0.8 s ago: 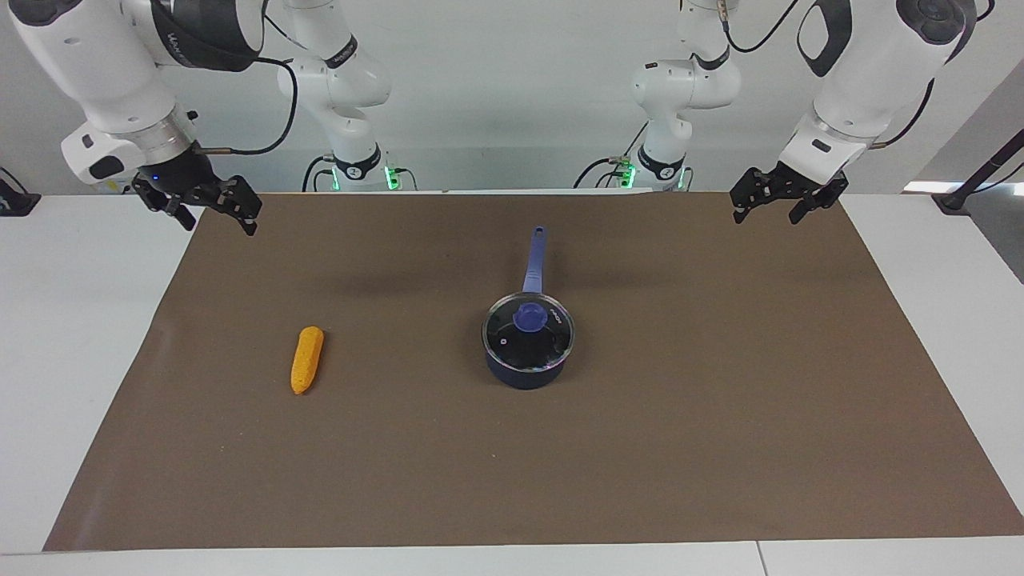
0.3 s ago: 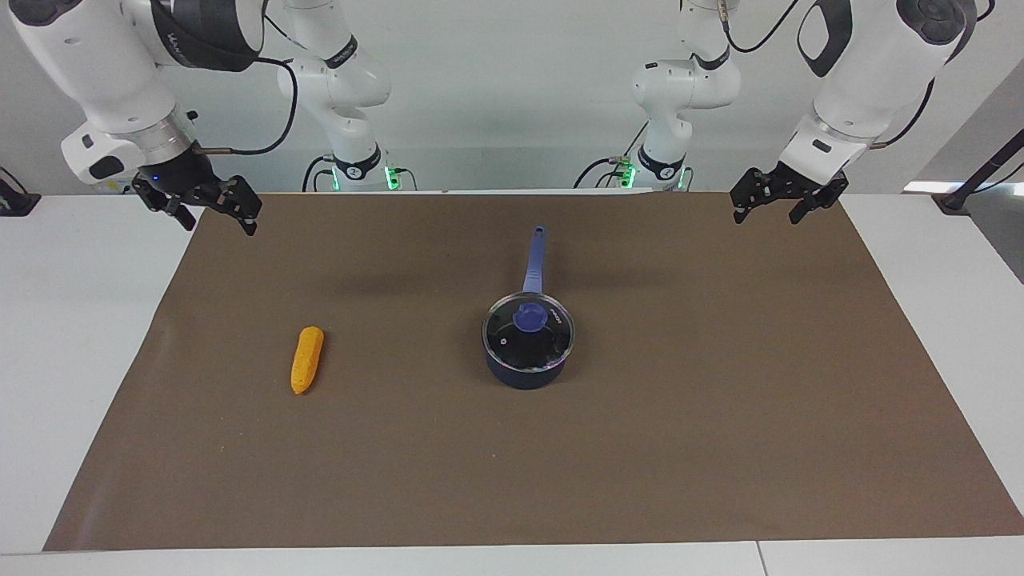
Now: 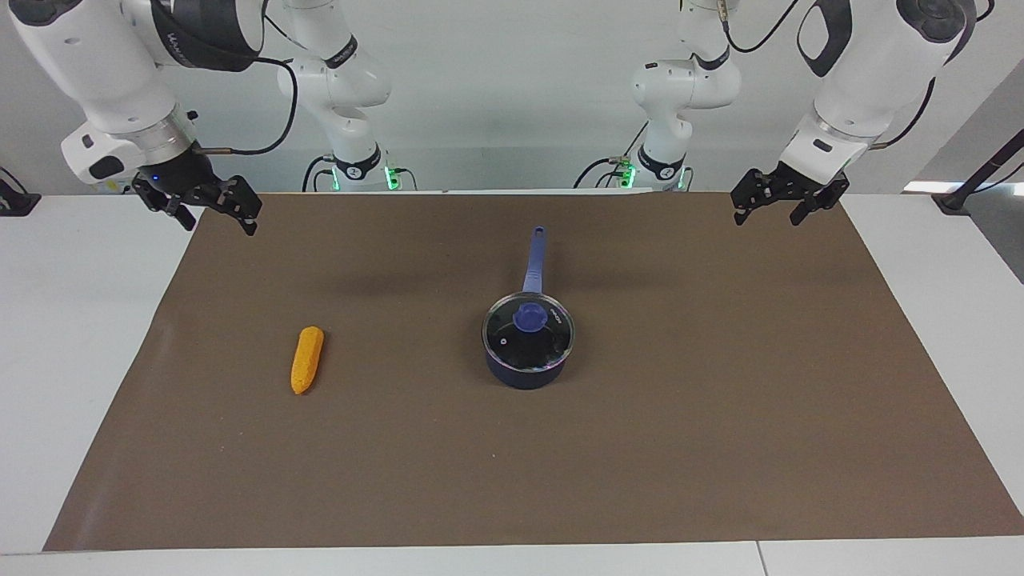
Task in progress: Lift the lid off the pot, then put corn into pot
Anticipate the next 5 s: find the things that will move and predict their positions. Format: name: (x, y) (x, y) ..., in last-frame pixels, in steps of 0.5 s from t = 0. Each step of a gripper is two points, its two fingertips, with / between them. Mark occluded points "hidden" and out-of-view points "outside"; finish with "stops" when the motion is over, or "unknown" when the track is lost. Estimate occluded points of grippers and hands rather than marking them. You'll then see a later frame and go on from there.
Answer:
yellow corn cob: (306, 360) (306, 360) (306, 360) (306, 360) (306, 363) (341, 338) (375, 315) (398, 306) (412, 298) (429, 300) (487, 305)
glass lid with blue knob: (528, 331) (528, 331) (528, 331) (528, 331) (528, 331) (528, 331) (528, 331) (527, 331) (528, 330) (553, 332) (678, 351)
robot's left gripper: (742, 224)/(794, 224) (652, 245)/(704, 248) (556, 295)/(605, 293) (509, 321)/(556, 316) (501, 319)/(548, 313) (501, 322)/(547, 316) (506, 324)/(543, 318) (513, 324)/(538, 321) (515, 324)/(536, 321) (529, 324)/(550, 320) (654, 344)/(677, 342)
robot's right gripper: (193, 226)/(250, 231) (228, 258)/(286, 257) (280, 327)/(329, 324) (280, 352)/(324, 352) (296, 357)/(320, 356) (315, 333)/(336, 331) (369, 303)/(390, 302) (398, 287)/(419, 287) (402, 285)/(423, 285) (418, 287)/(439, 287) (453, 294)/(474, 294)

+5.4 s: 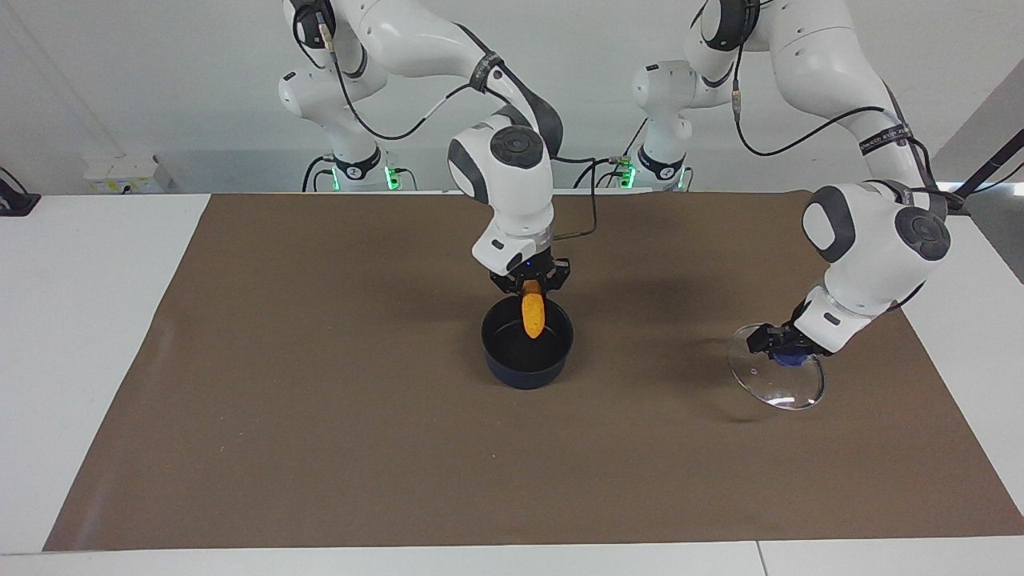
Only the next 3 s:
yellow corn cob: (533, 309) (535, 330) (530, 345) stops
robot's left gripper: (764, 361)/(785, 361) (750, 360)/(772, 361) (753, 348)/(799, 352) (770, 306)/(820, 309) (773, 253)/(824, 255) (746, 234)/(797, 234) (743, 220)/(796, 219)
robot's right gripper: (522, 301)/(541, 300) (525, 322)/(544, 321) (522, 340)/(541, 339) (500, 339)/(546, 336) (402, 302)/(453, 307) (260, 229)/(315, 236) (193, 206)/(248, 210)

